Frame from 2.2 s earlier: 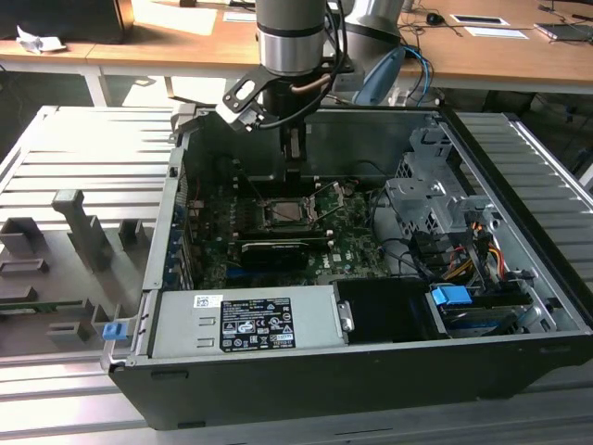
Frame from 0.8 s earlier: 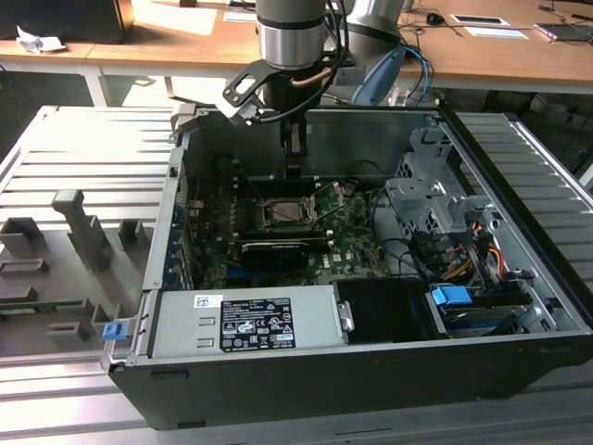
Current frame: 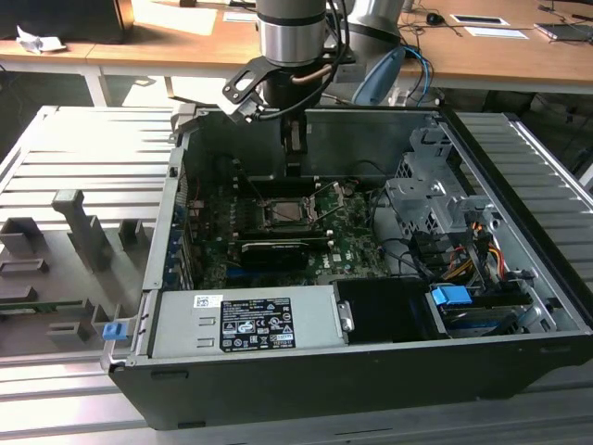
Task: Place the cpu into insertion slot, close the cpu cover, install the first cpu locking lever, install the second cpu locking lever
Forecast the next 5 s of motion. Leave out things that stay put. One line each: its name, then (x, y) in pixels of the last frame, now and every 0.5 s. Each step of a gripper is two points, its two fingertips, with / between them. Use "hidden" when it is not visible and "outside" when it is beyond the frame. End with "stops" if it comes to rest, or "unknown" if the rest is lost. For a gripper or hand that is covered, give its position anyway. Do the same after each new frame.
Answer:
gripper: (292, 178)/(292, 178) (292, 176)/(292, 175) (293, 174)/(293, 174) (293, 173)/(293, 172) (293, 172)/(293, 171) (293, 171)/(293, 170) (301, 170)/(301, 170) (312, 170)/(312, 170) (315, 170)/(315, 170) (319, 169)/(319, 169) (325, 172)/(325, 171)

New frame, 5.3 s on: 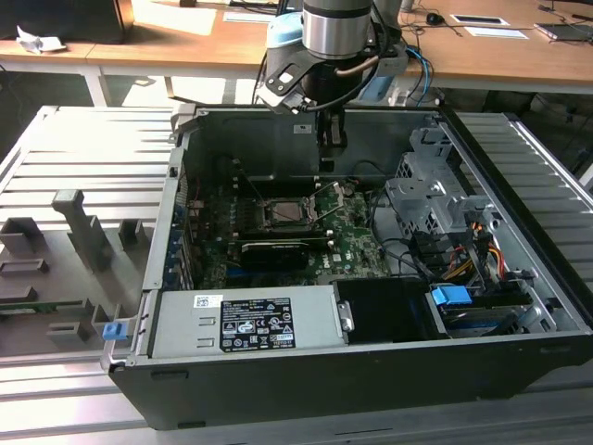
gripper: (325, 173)/(325, 173) (325, 174)/(325, 174) (330, 175)/(330, 175) (337, 183)/(337, 183) (349, 189)/(348, 189) (353, 192)/(353, 192) (350, 195)/(350, 195) (341, 195)/(341, 195) (339, 195)/(339, 195) (335, 195)/(335, 195) (329, 195)/(329, 195)

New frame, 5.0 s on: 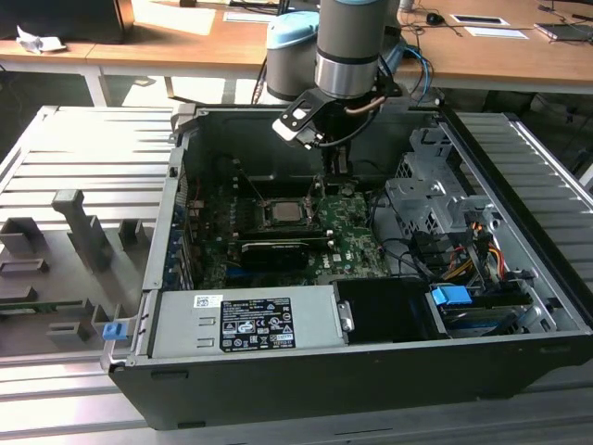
metal CPU socket cover: (315, 197) (312, 197) (308, 199) (294, 208) (288, 212) stops
gripper: (329, 195)/(329, 195) (324, 196)/(324, 195) (320, 196)/(320, 196) (312, 201)/(312, 200) (293, 207)/(293, 206) (287, 207)/(287, 206) stops

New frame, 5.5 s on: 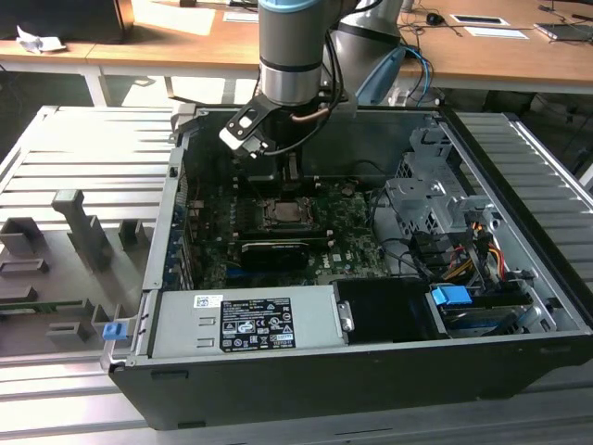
gripper: (286, 201)/(286, 200) (286, 199)/(286, 199) (286, 197)/(286, 196) (287, 193)/(287, 193) (287, 190)/(287, 190) (287, 184)/(287, 183) (288, 182)/(288, 181) (288, 181)/(288, 181) (288, 180)/(288, 180) (288, 178)/(288, 177) (288, 175)/(288, 175)

